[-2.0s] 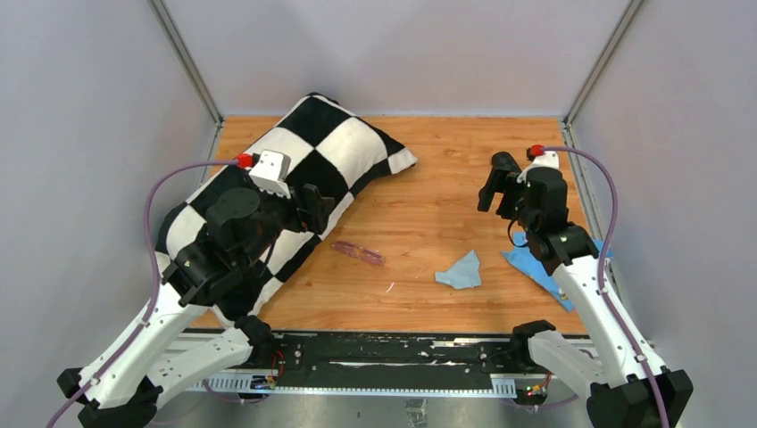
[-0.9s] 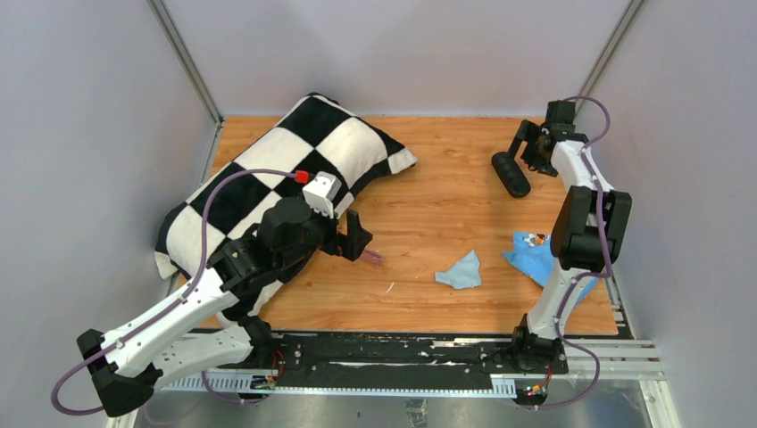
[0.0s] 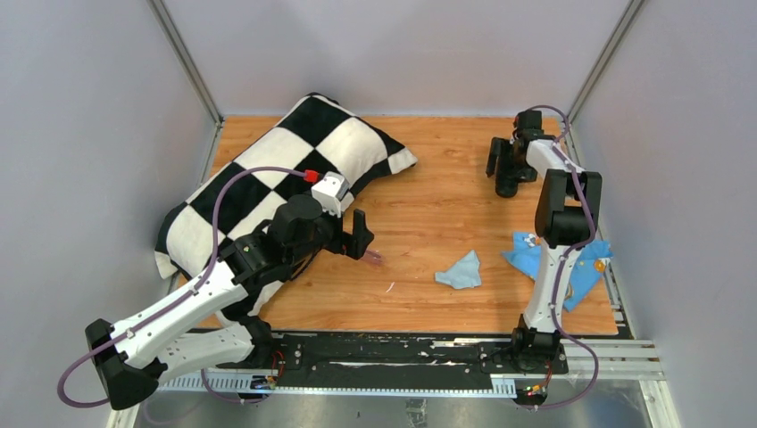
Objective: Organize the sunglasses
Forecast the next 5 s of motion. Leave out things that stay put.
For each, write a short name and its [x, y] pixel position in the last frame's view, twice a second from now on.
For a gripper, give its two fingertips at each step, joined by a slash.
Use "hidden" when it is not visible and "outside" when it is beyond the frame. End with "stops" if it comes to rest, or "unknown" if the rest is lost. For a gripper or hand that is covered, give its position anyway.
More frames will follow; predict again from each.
black glasses case with beige lining: [506, 174] [497, 187] [422, 223] [422, 223] [422, 223] [422, 223] [426, 220] [452, 205] [456, 200] [452, 196] [442, 197]
robot's left gripper: [340, 221]/[373, 234] [336, 221]/[369, 232] [330, 235]/[364, 244] [332, 243]/[366, 249] [339, 239]/[372, 245] [340, 234]/[373, 240] [337, 232]/[370, 234] [396, 220]/[421, 218] [431, 202]/[439, 192] [435, 204]/[439, 192] [439, 201]/[442, 189]
robot's right gripper: [489, 175]/[517, 181] [486, 194]/[505, 198] [415, 233]/[434, 228] [416, 237]/[443, 229] [411, 231]/[438, 222] [416, 238]/[439, 228] [418, 232]/[436, 230] [442, 207]/[453, 217] [452, 206]/[456, 216] [446, 202]/[447, 212] [437, 202]/[435, 211]

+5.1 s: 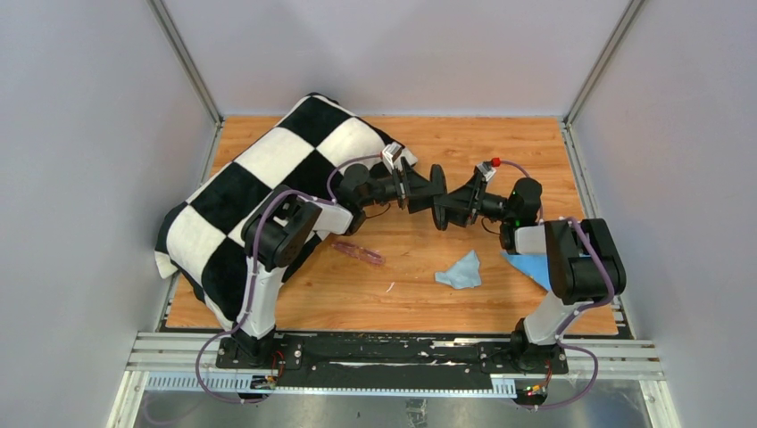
black glasses case with beige lining: [439, 197] [438, 199] [438, 202] [437, 203] [434, 206] [432, 207] [431, 207] [431, 204] [433, 202] [437, 204] [448, 212]
robot's left gripper: [439, 202]/[442, 190] [439, 204]/[441, 191] [438, 204]/[439, 198] [436, 207]/[438, 199] [431, 210]/[431, 200] [427, 212]/[428, 201] [425, 214]/[426, 204] [424, 205]/[423, 198] [424, 203]/[422, 196] [425, 205]/[424, 198] [418, 206]/[427, 200]
robot's right gripper: [435, 203]/[433, 212] [434, 204]/[432, 215] [435, 207]/[432, 217] [435, 206]/[432, 219] [439, 206]/[435, 219] [439, 206]/[435, 221] [438, 208]/[435, 222] [442, 202]/[439, 214] [443, 198]/[439, 209] [443, 201]/[443, 201] [458, 214]/[459, 215]

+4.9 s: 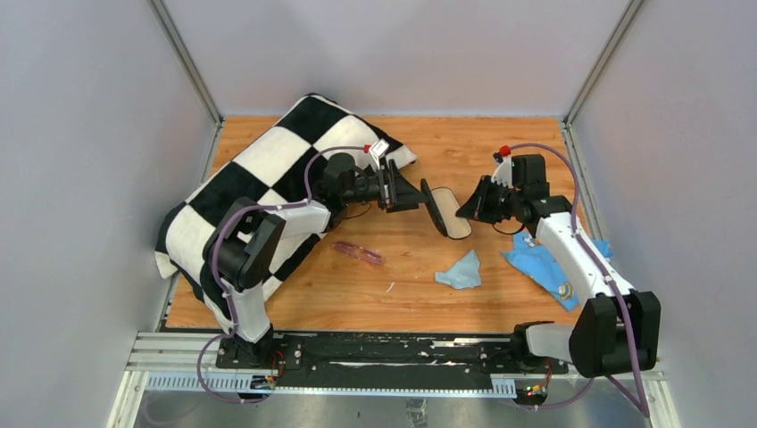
black glasses case with beige lining: [446, 210] [456, 220] [442, 214] [428, 206] [429, 205] [432, 203] [432, 200] [436, 190] [446, 172] stops
robot's left gripper: [418, 206]/[427, 199] [394, 223]/[408, 222] [365, 225]/[387, 230] [359, 235]/[382, 239] [353, 239]/[377, 243] [369, 258]/[397, 267] [362, 217]/[392, 219] [337, 222]/[368, 222] [343, 228]/[374, 230] [364, 237]/[390, 244] [384, 245]/[407, 255]
robot's right gripper: [457, 213]/[458, 213] [475, 219]/[476, 219] [452, 199]/[453, 199] [447, 207]/[457, 214] [452, 210]/[473, 221] [463, 271]/[475, 274] [431, 245]/[441, 248] [409, 213]/[418, 216] [433, 197]/[444, 202] [455, 217]/[468, 221] [475, 276]/[488, 281]

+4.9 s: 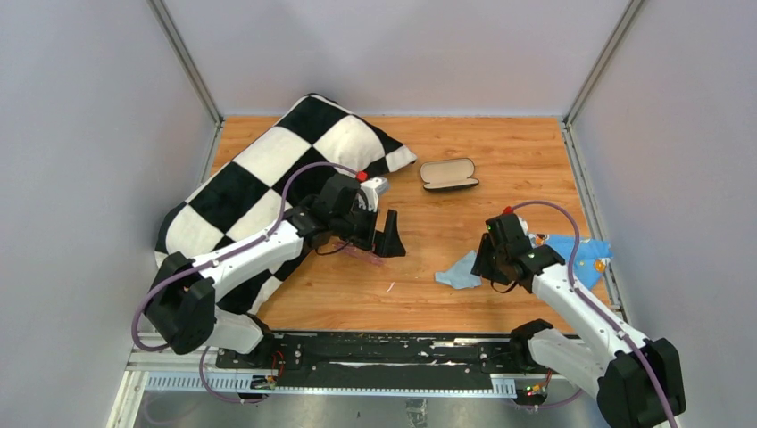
light blue cleaning cloth: [461, 273] [461, 273] [460, 273] [457, 265] [454, 257] [454, 259] [453, 261] [453, 261] [453, 261] [452, 262] [445, 266]
robot's left gripper: [382, 243]/[405, 252] [397, 253]/[419, 265] [396, 251]/[418, 264] [389, 242]/[413, 254] [379, 230]/[406, 238] [372, 218]/[399, 226] [391, 246]/[414, 252] [411, 261]/[429, 266] [424, 265]/[435, 268] [430, 266]/[430, 266] [421, 275]/[421, 275]
robot's right gripper: [474, 270]/[487, 274] [474, 282]/[482, 285] [475, 278]/[475, 278] [460, 251]/[460, 251] [447, 222]/[447, 222] [458, 248]/[458, 248] [473, 277]/[482, 281] [473, 278]/[481, 282] [473, 279]/[482, 283] [466, 290]/[475, 294] [458, 289]/[466, 292]

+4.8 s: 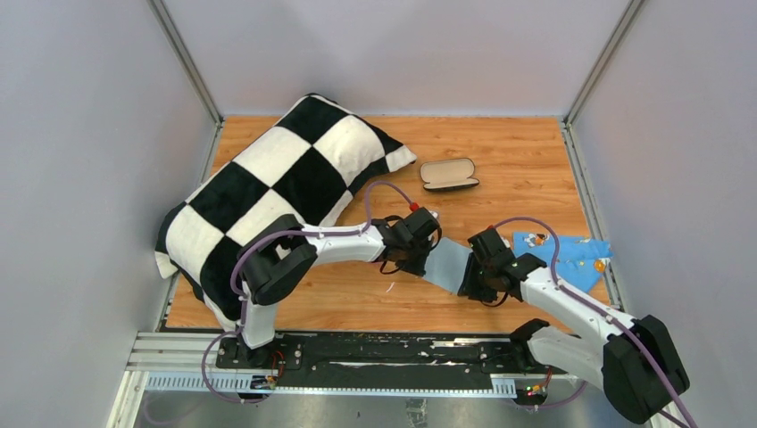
light blue cleaning cloth: [447, 265] [442, 267] [442, 267] [444, 212] [443, 255] [440, 266] stops
robot's left gripper: [422, 273]/[422, 273] [421, 278]/[421, 278] [422, 279]/[422, 279] [444, 208]/[444, 208] [417, 280]/[418, 280] [401, 277]/[415, 283] [386, 248]/[400, 252] [364, 235]/[379, 238] [368, 230]/[389, 236] [389, 242]/[406, 246] [399, 246]/[410, 247]
robot's right gripper: [460, 292]/[469, 295] [454, 288]/[462, 291] [458, 288]/[458, 288] [459, 222]/[459, 222] [461, 273]/[461, 273] [466, 276]/[476, 278] [440, 273]/[441, 273] [419, 286]/[419, 286] [442, 250]/[446, 250] [450, 234]/[463, 235] [451, 245]/[460, 245]

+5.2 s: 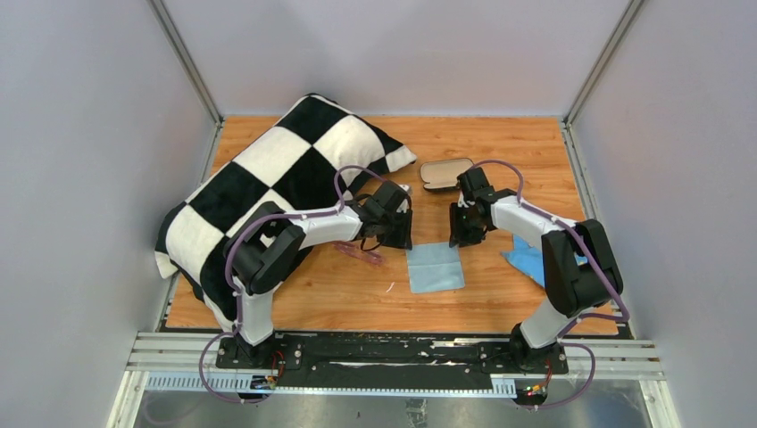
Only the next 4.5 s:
robot's left gripper: [402, 246]/[411, 247] [410, 248]/[410, 248] [411, 248]/[411, 248] [411, 250]/[411, 250] [414, 251]/[414, 251] [411, 252]/[411, 252] [415, 248]/[415, 248] [415, 249]/[415, 249] [414, 250]/[414, 250] [413, 260]/[413, 260]

